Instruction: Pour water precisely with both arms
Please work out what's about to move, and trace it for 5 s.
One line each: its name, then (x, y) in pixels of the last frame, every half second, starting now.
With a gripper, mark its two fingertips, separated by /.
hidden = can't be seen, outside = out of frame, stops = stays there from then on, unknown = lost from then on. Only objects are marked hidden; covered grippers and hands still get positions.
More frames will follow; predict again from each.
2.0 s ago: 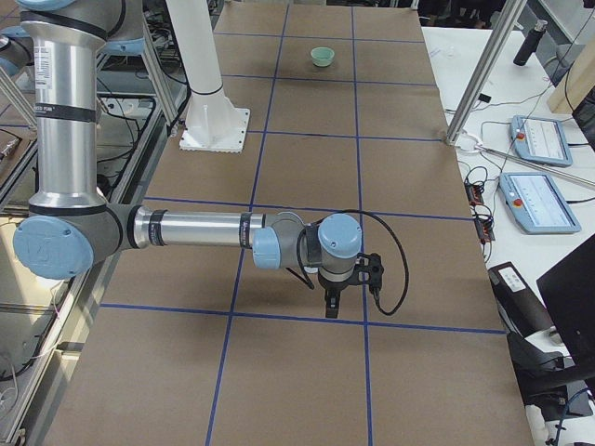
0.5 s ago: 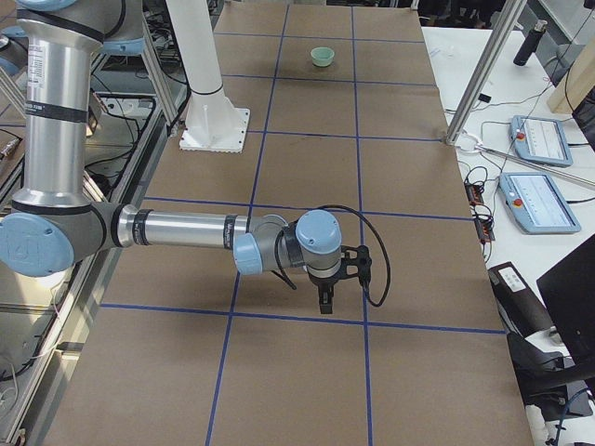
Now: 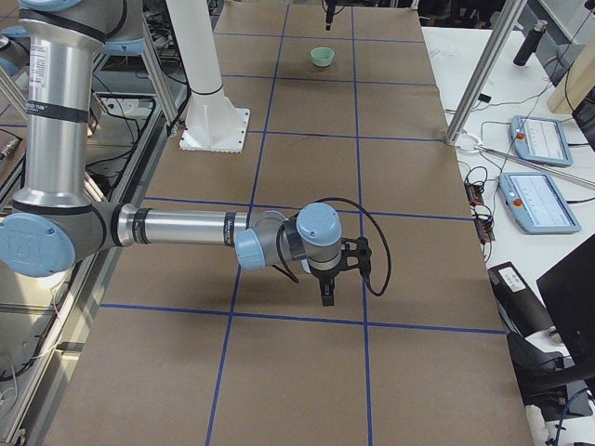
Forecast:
green bowl: (322, 57) (322, 57) (322, 57) (322, 57) (332, 61) (342, 66) (348, 80) (342, 100) (327, 117) (320, 126) (319, 129)
robot's left gripper: (331, 24)/(328, 31) (327, 41)/(325, 49) (325, 49)/(323, 56) (324, 54)/(323, 56) (325, 55)/(325, 55) (340, 60)/(340, 60) (349, 75)/(349, 76) (342, 98)/(342, 98) (324, 115)/(324, 116) (317, 122)/(317, 123) (323, 116)/(323, 123)
robot's right gripper: (327, 267)/(329, 299) (326, 264)/(328, 295) (326, 264)/(327, 296) (325, 264)/(327, 296) (326, 264)/(328, 296) (331, 263)/(334, 295) (343, 257)/(347, 288) stops

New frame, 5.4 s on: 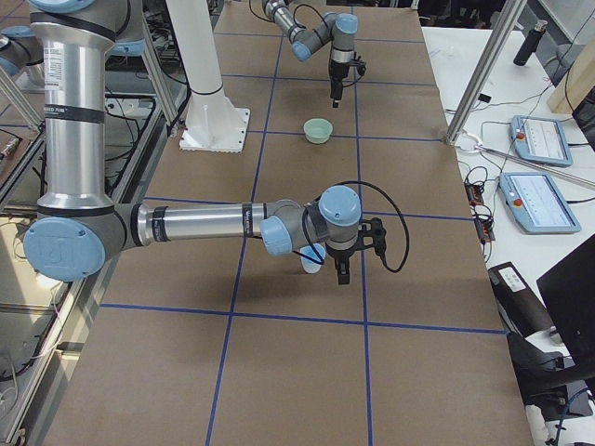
robot's left gripper: (336, 95)/(338, 104) (341, 90)/(344, 98) (348, 84)/(352, 92) (349, 82)/(353, 89) stops
robot's right gripper: (337, 243)/(342, 272) (309, 244)/(322, 271) (293, 245)/(310, 267) (288, 254)/(306, 275) (289, 255)/(305, 278) (291, 251)/(307, 273) (297, 253)/(311, 275) (297, 251)/(311, 273) (300, 250)/(315, 271) (304, 253)/(319, 274) (306, 250)/(321, 271)

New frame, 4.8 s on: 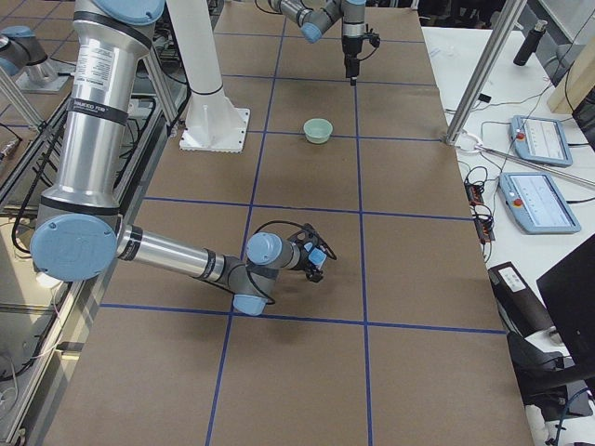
light blue cup: (312, 259) (312, 259) (312, 259) (313, 257) (313, 254) (320, 240) (330, 219) (344, 169) (334, 142) (312, 131) (311, 128)
robot's left gripper: (349, 80)/(353, 87) (348, 78)/(352, 85) (348, 76)/(352, 82) (347, 74)/(352, 81) (347, 71)/(351, 78) (347, 69)/(351, 75) (354, 60)/(358, 66) (364, 41)/(365, 48) (368, 30)/(368, 38) stops
robot's right gripper: (306, 252)/(321, 273) (305, 249)/(321, 270) (305, 252)/(321, 272) (305, 249)/(322, 268) (305, 249)/(321, 267) (310, 244)/(323, 258) (327, 213)/(340, 225) (349, 163)/(361, 174) (328, 133)/(339, 141) (310, 130)/(321, 135) (306, 127)/(318, 130)

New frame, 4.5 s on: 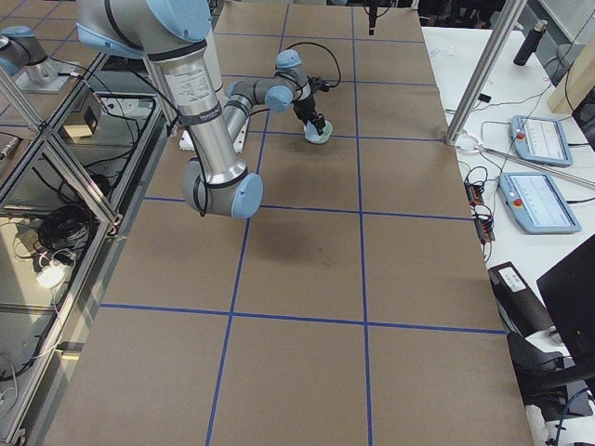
light blue cup: (312, 131) (311, 128) (310, 125) (311, 124) (312, 124) (313, 123) (313, 122) (316, 127) (323, 141) (329, 156) (335, 202)
robot's right gripper: (310, 130)/(321, 135) (306, 127)/(318, 130) (305, 127)/(317, 130) (306, 127)/(319, 128) (307, 128)/(320, 128) (307, 126)/(321, 125) (308, 126)/(321, 125) (307, 127)/(319, 129) (313, 128)/(322, 135) (325, 154)/(333, 165) (331, 200)/(338, 215)

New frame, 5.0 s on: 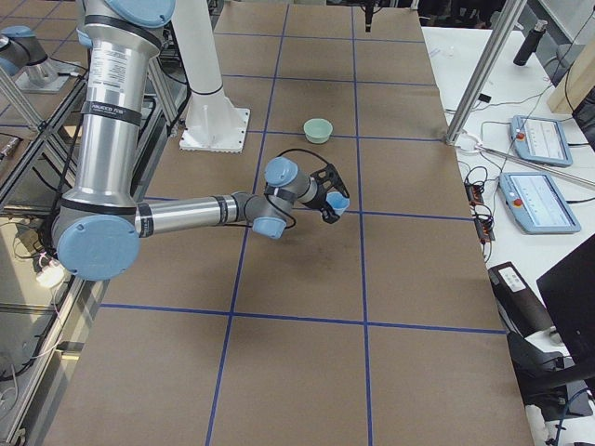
light blue cup: (336, 204) (333, 225) (330, 245) (331, 256) (333, 260) (331, 262) stops
robot's left gripper: (369, 25)/(368, 33) (369, 25)/(368, 33) (369, 25)/(367, 33) (368, 25)/(367, 33) (368, 25)/(366, 33) (368, 25)/(366, 33) (368, 25)/(366, 33) (368, 24)/(366, 32) (365, 27)/(365, 35) (351, 56)/(352, 65) (324, 94)/(323, 104)
robot's right gripper: (330, 202)/(338, 218) (322, 236)/(329, 254) (323, 247)/(330, 265) (328, 253)/(336, 270) (330, 256)/(337, 273) (329, 258)/(337, 276) (324, 257)/(334, 280) (314, 260)/(324, 285) (297, 264)/(307, 290) (308, 272)/(316, 302) (344, 280)/(354, 310)

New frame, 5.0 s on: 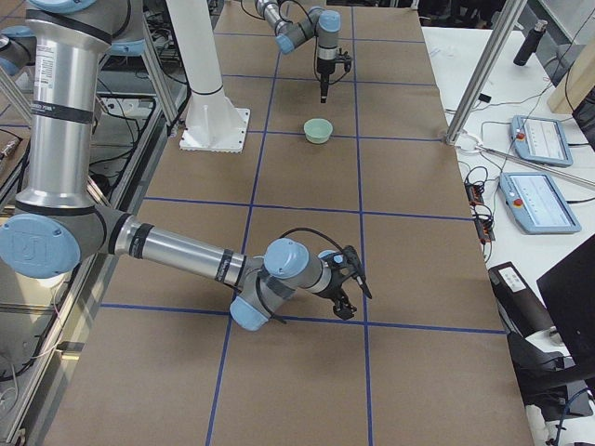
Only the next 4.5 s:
green bowl: (318, 131) (318, 131) (318, 131) (318, 130) (319, 122) (319, 91) (319, 61) (319, 53) stops
robot's left gripper: (323, 96)/(322, 106) (319, 113)/(318, 124) (318, 119)/(317, 125) (318, 122)/(318, 122) (330, 101)/(330, 101) (330, 66)/(329, 66) (324, 47)/(324, 48) stops
robot's right gripper: (345, 280)/(356, 310) (357, 276)/(369, 306) (357, 276)/(369, 305) (356, 275)/(368, 304) (363, 269)/(375, 298) (373, 257)/(385, 285) (369, 255)/(381, 282) stops

